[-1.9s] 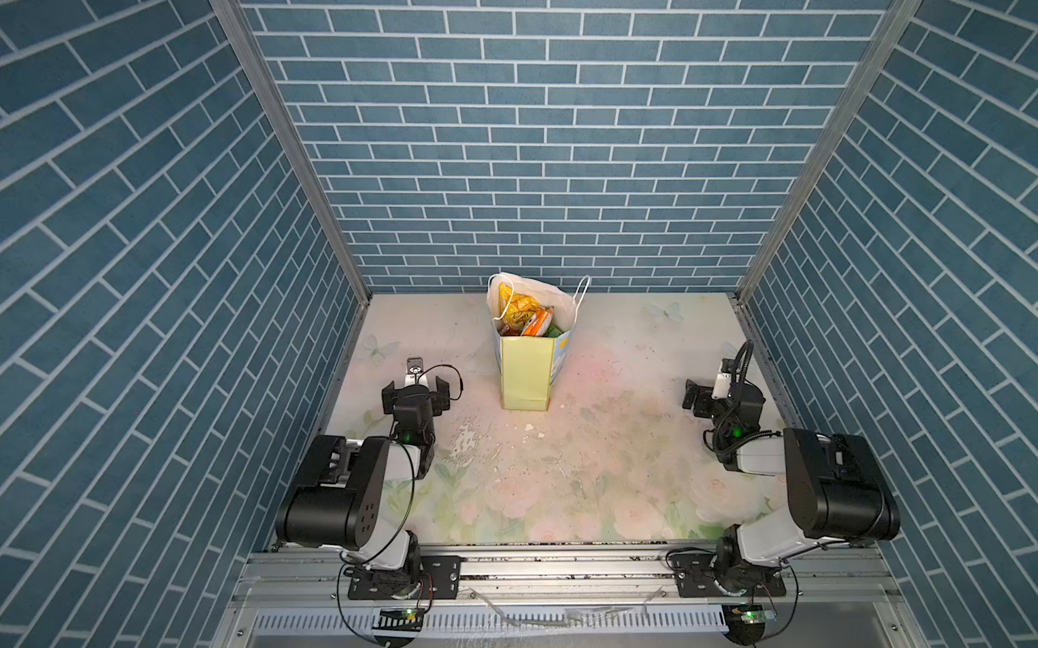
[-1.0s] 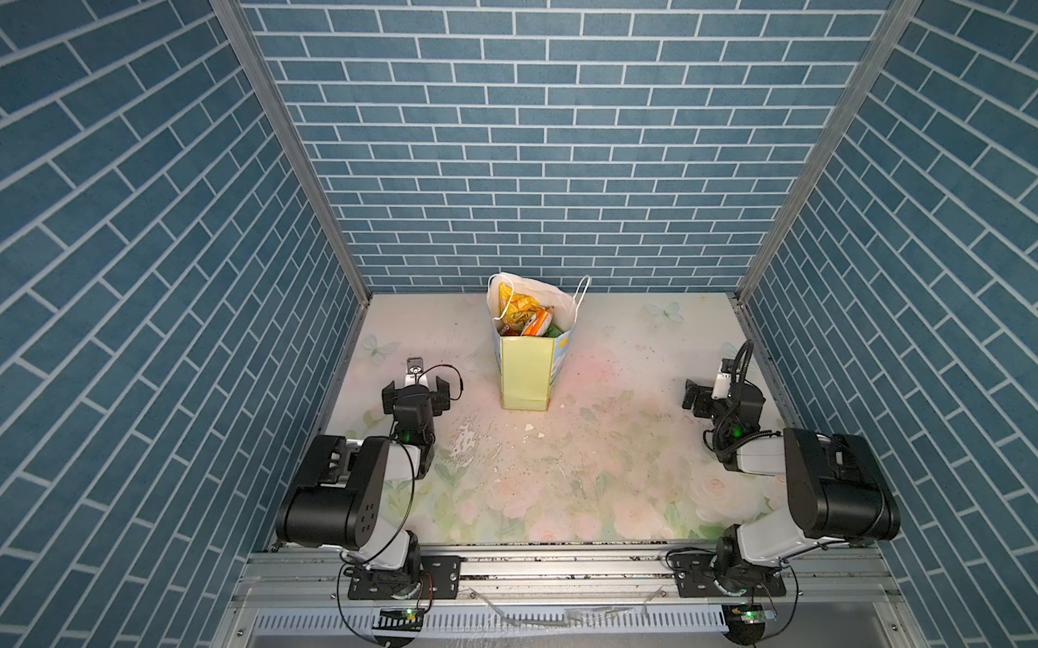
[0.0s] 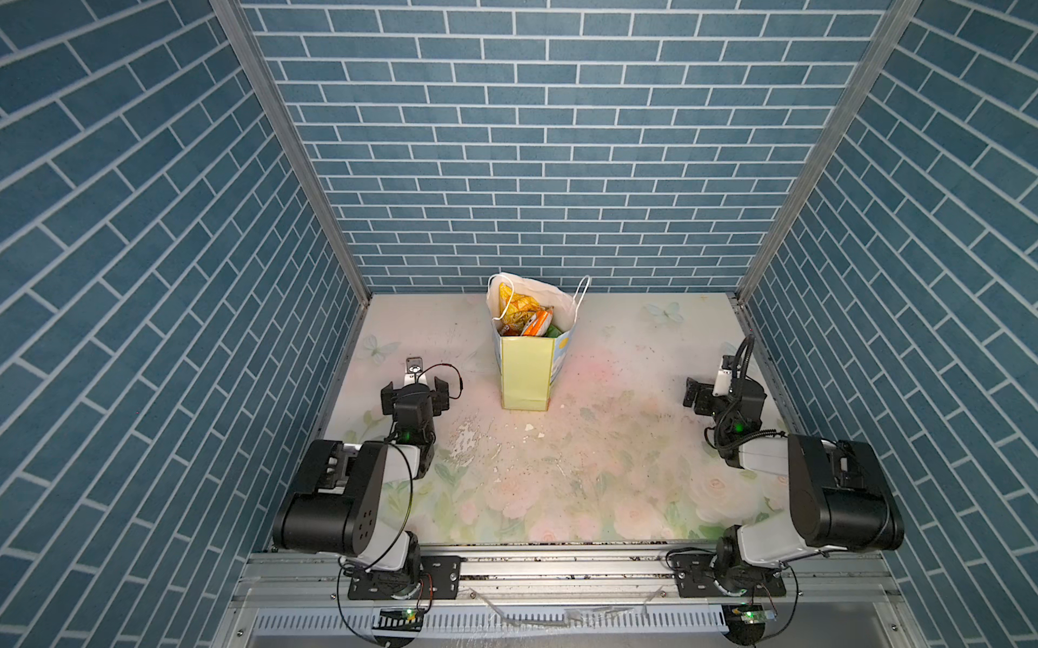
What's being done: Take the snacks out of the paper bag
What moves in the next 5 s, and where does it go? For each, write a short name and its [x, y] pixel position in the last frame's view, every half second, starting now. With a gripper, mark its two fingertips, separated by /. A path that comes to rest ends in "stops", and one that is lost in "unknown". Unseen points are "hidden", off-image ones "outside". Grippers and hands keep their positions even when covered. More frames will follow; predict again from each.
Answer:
paper bag: [532, 342] [532, 342] [532, 342] [532, 342] [532, 342] [532, 342] [530, 342] [529, 342] [520, 338] [497, 329] [474, 320]
orange candy packet: [539, 326] [539, 326] [539, 326] [539, 326] [539, 326] [537, 326] [535, 326] [535, 326] [527, 323] [505, 316] [483, 309]
yellow snack packet: [517, 306] [517, 306] [517, 306] [517, 306] [517, 306] [517, 306] [516, 306] [516, 306] [507, 303] [486, 296] [464, 288]
robot's left gripper: [395, 384]/[436, 380] [370, 339]/[416, 322] [436, 318]/[480, 311] [476, 316]/[519, 317] [468, 303]/[507, 305] [473, 304]/[495, 303] [479, 308]/[495, 306] [489, 303]/[490, 303] [488, 298]/[489, 298] [474, 284]/[475, 284] [451, 277]/[452, 277]
robot's right gripper: [688, 380]/[726, 385] [707, 334]/[747, 344] [687, 348]/[716, 361] [681, 356]/[709, 370] [680, 363]/[709, 377] [682, 367]/[712, 382] [682, 368]/[713, 383] [684, 369]/[714, 384] [682, 375]/[712, 390] [681, 375]/[710, 391] [676, 370]/[700, 387]

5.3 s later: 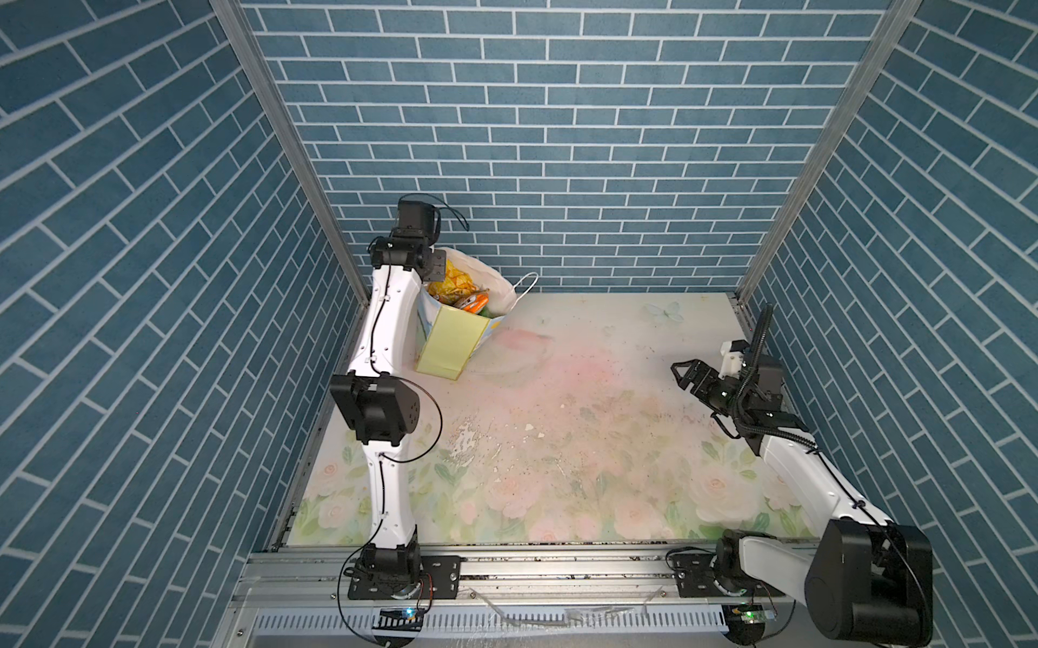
paper bag: [461, 314] [454, 328] [470, 349] [478, 366] [484, 370] [489, 374] [492, 375] stops
orange candy packet: [470, 305] [477, 330] [496, 358] [498, 377] [507, 381] [515, 384] [519, 385] [519, 384] [521, 383] stops
yellow snack packet: [451, 283] [460, 305] [486, 327] [498, 340] [505, 343] [513, 346] [516, 346] [517, 345] [520, 343] stops
robot's left gripper: [423, 267]/[424, 267] [437, 271]/[439, 271] [470, 297]/[472, 298] [481, 308]/[482, 308] [491, 312]/[492, 312] [502, 315]/[503, 315] [505, 315]/[506, 315] [503, 311]/[504, 311] [505, 308]/[506, 308] [509, 308]/[510, 308] [515, 310]/[517, 311]
robot's right gripper: [673, 366]/[695, 384] [667, 368]/[687, 386] [634, 368]/[655, 379] [574, 357]/[595, 359] [542, 366]/[561, 360] [526, 369]/[544, 361] [523, 378]/[540, 369] [526, 392]/[542, 384] [519, 396]/[538, 387] [516, 397]/[534, 390] [517, 396]/[530, 392]

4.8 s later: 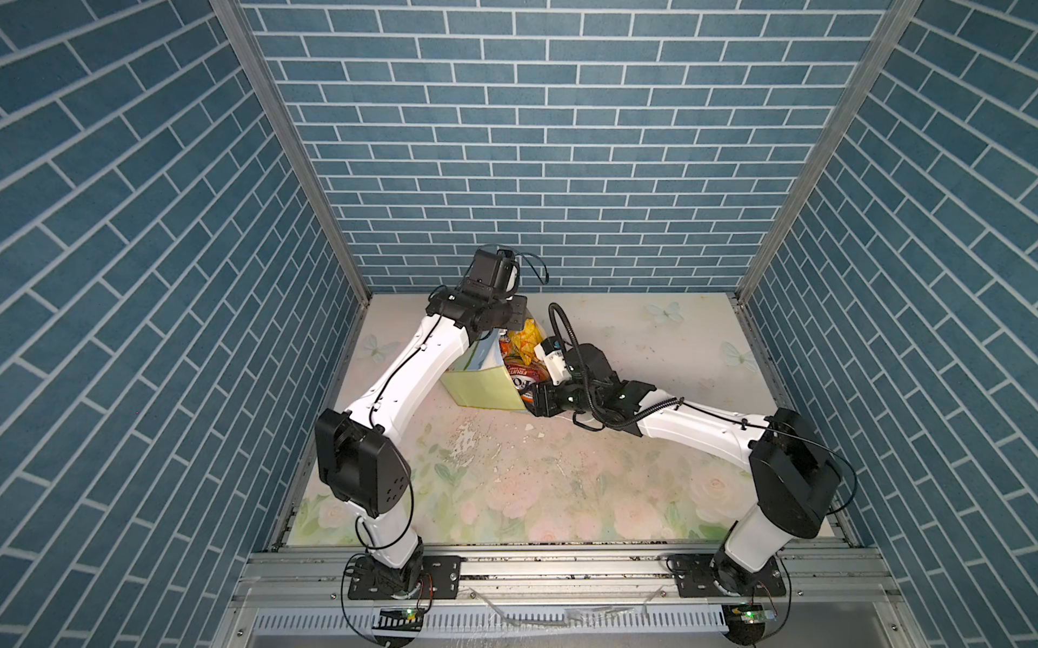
orange candy packet: [525, 381] [528, 380] [530, 379] [530, 379] [528, 376] [525, 372] [524, 367] [522, 363] [525, 356] [532, 345] [539, 339]
robot's right gripper: [515, 398]/[532, 392] [522, 394]/[526, 392] [528, 391]/[528, 391] [535, 390]/[535, 390] [538, 386]/[538, 386] [539, 375]/[539, 375] [539, 372]/[540, 371] [540, 362]/[541, 362] [543, 353]/[543, 353] [548, 344]/[549, 344] [555, 338]/[555, 338]

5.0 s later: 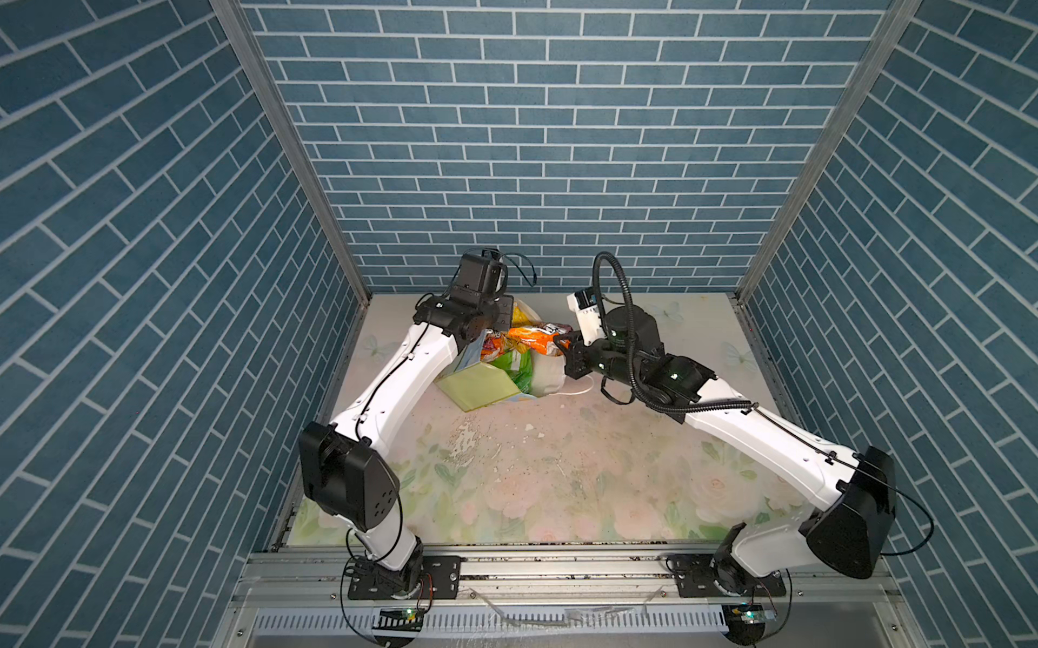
orange candy packet: [539, 339] [548, 326] [573, 309] [605, 304] [621, 323] [628, 345] [627, 358] stops
robot's right gripper: [555, 338]/[555, 338] [564, 326]/[564, 326] [584, 312]/[585, 312] [622, 298]/[623, 298] [634, 335]/[635, 335] [637, 350]/[637, 350] [622, 347]/[647, 352] [622, 316]/[652, 321] [612, 299]/[643, 306] [604, 292]/[634, 299] [591, 293]/[620, 299]

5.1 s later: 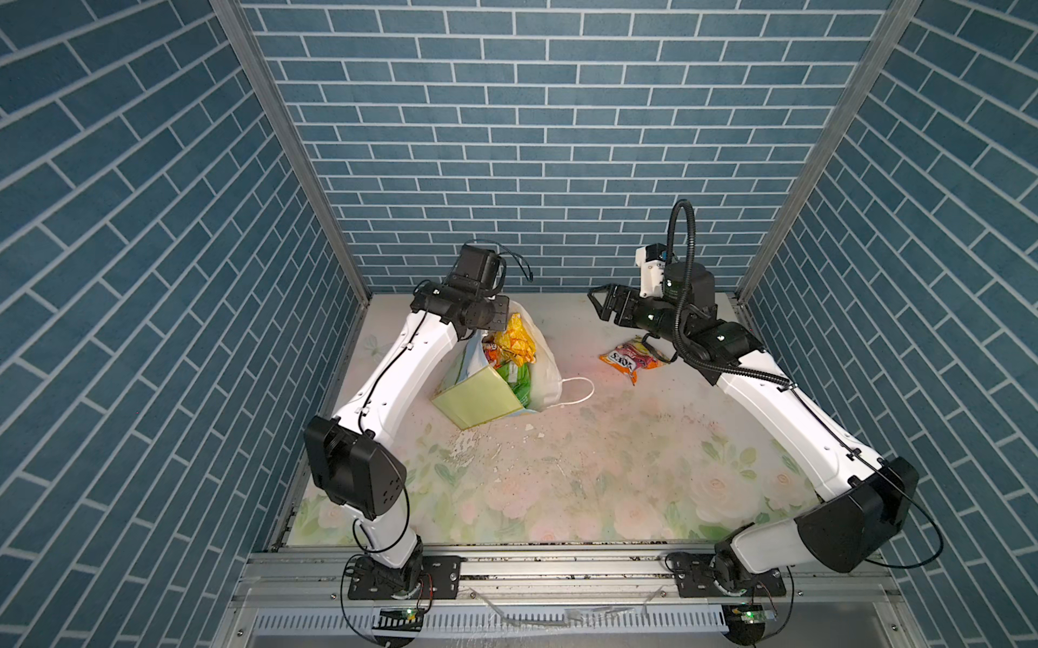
robot's left gripper: [492, 313]/[494, 313] [497, 310]/[499, 310] [501, 309]/[502, 309] [507, 309]/[508, 309] [510, 313]/[511, 313] [513, 317]/[514, 317] stops
robot's right gripper: [589, 292]/[618, 298] [557, 315]/[584, 317] [532, 337]/[554, 334] [517, 358]/[535, 353] [521, 358]/[540, 355] [515, 365]/[537, 361] [518, 360]/[544, 355] [514, 351]/[540, 345] [516, 350]/[538, 345] [521, 345]/[529, 343] [523, 344]/[524, 344]

